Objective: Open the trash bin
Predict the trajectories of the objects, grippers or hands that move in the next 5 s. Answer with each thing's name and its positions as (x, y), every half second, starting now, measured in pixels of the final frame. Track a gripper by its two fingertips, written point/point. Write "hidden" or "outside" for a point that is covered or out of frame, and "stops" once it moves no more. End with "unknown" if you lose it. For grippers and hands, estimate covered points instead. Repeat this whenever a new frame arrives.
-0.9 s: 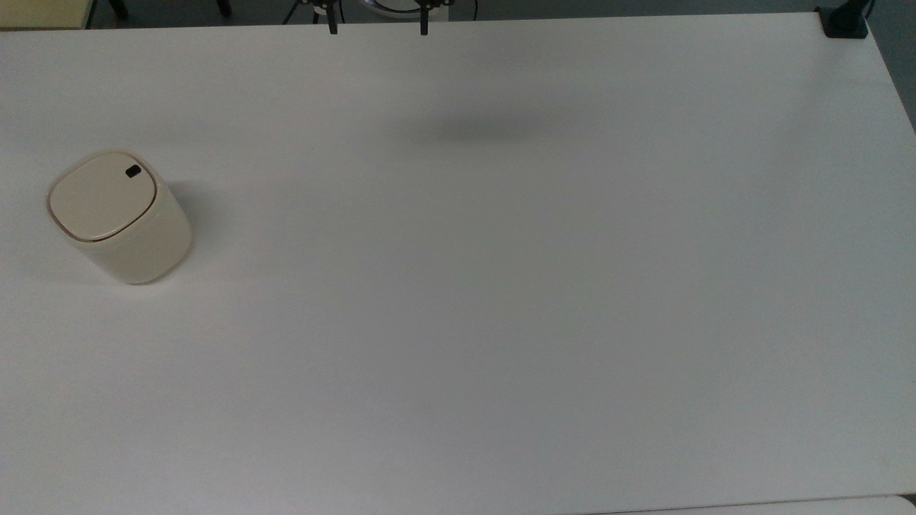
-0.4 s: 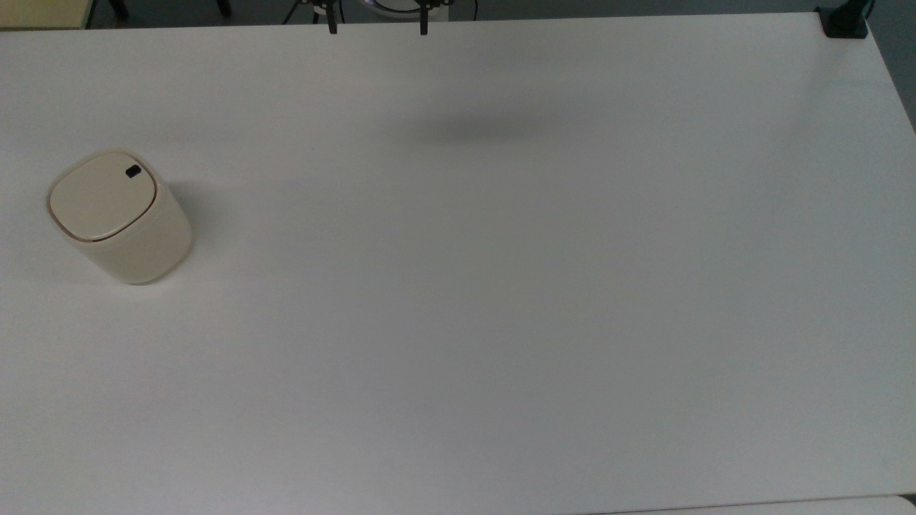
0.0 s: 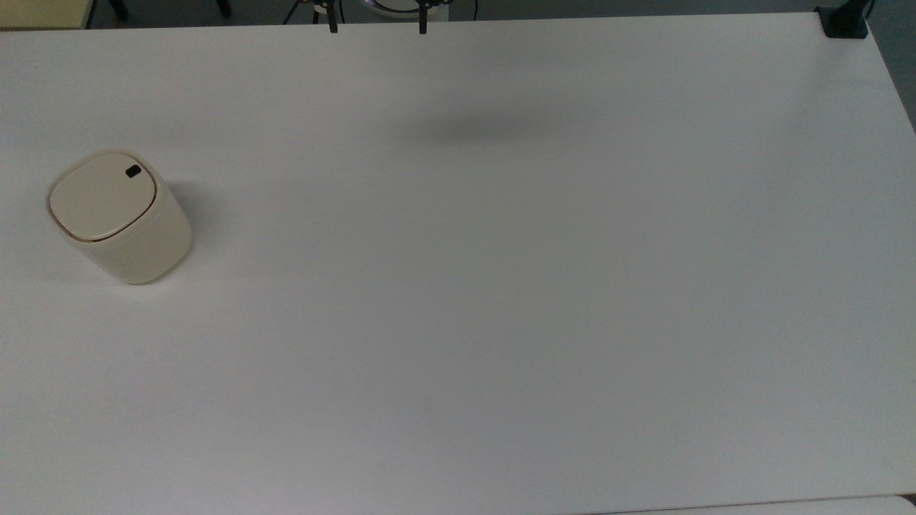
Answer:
gripper: (338, 26)/(420, 26) (364, 33)/(394, 33) (343, 37)/(343, 37) (238, 81)/(239, 81) (139, 124)/(139, 125) (110, 148)/(111, 149) (118, 170)/(118, 170) (115, 170)/(116, 170) (170, 152)/(170, 152) (313, 99)/(315, 99) (356, 73)/(366, 73)

